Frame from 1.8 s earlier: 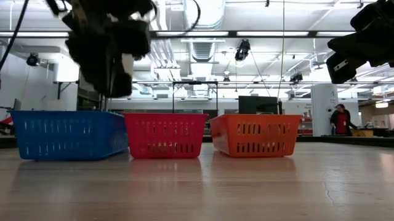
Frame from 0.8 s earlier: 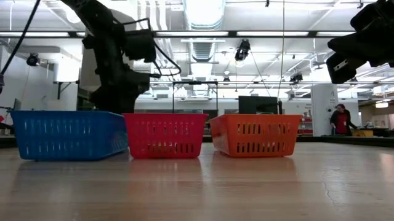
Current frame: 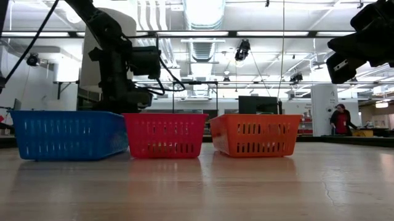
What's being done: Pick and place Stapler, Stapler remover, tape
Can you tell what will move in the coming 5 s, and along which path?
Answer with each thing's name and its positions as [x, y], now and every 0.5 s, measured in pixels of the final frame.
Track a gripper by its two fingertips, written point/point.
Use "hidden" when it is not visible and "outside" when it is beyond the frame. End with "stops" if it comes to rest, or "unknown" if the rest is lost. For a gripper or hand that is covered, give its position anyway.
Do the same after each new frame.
black stapler: hidden hidden hidden hidden hidden hidden hidden hidden [118, 97] [69, 96] [67, 138]
robot's left gripper: [121, 142]/[128, 141] [125, 139]/[126, 139] [122, 98]/[123, 96] [142, 84]/[144, 81] [152, 127]/[161, 122] [157, 141]/[167, 137] [160, 140]/[162, 139] [153, 126]/[154, 125] [129, 84]/[130, 83] [90, 80]/[89, 77] [93, 111]/[91, 108]

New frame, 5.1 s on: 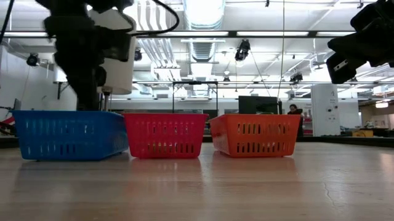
roll of clear tape: hidden hidden hidden hidden hidden hidden hidden [131, 71] [105, 90] [90, 101] hidden
robot's left gripper: [96, 109]/[95, 105] [173, 75]/[176, 67] [175, 119]/[176, 117] [180, 128]/[182, 128] [174, 135]/[175, 136] [175, 141]/[175, 140] [168, 124]/[169, 123] [142, 72]/[141, 69] [97, 72]/[94, 66] [97, 92]/[93, 85] [132, 48]/[132, 48]

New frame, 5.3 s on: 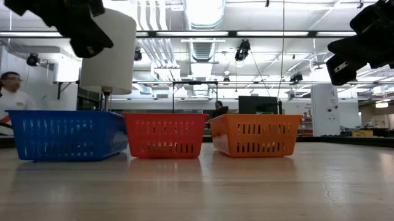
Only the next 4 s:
robot's left gripper: [112, 42]/[111, 41] [96, 45]/[95, 42] [93, 67]/[93, 65] [93, 87]/[93, 86] stops

